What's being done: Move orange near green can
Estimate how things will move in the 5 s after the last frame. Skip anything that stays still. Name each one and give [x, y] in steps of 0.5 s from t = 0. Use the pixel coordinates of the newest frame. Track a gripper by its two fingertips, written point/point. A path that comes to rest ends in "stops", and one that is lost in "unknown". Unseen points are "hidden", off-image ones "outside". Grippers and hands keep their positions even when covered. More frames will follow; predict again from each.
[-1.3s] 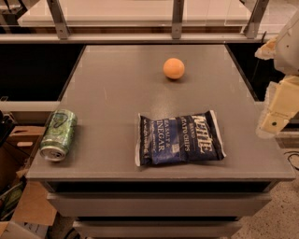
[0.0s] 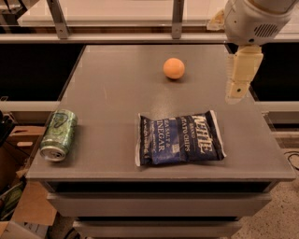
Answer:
orange: [174, 69] [174, 69] [174, 69] [174, 69] [174, 69] [174, 69] [174, 69] [176, 67] [174, 65] [171, 62] [170, 62]
robot gripper: [233, 100]/[208, 27] [228, 98]/[209, 27] [214, 89]/[205, 24] [200, 86]/[197, 28] [185, 82]/[188, 33] [174, 81]/[181, 38] [169, 82]/[174, 48] [171, 77]/[172, 57] [170, 74]/[169, 59] [169, 72]/[166, 56] [168, 72]/[164, 56]

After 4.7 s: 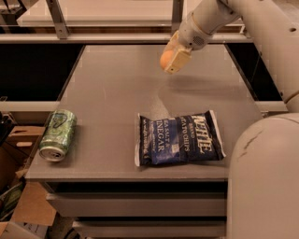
orange: [171, 61] [166, 63] [146, 77] [127, 92] [115, 101] [97, 105] [84, 109] [78, 113] stops
green can: [58, 135] [58, 135] [58, 135] [58, 135] [58, 135] [58, 135] [54, 137] [49, 139] stops
robot gripper: [168, 71]/[165, 56] [164, 74]/[160, 58] [147, 88]/[137, 71] [131, 102]/[116, 85] [121, 111]/[104, 94] [104, 116]/[85, 99] [93, 122]/[72, 105] [88, 126]/[66, 108] [88, 126]/[66, 108] [87, 126]/[66, 108] [92, 127]/[63, 104]

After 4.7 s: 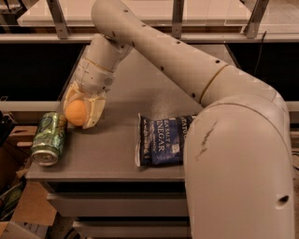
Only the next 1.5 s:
robot gripper: [87, 126]/[66, 108] [94, 128]/[62, 103] [102, 130]/[58, 98] [107, 131]/[56, 94]

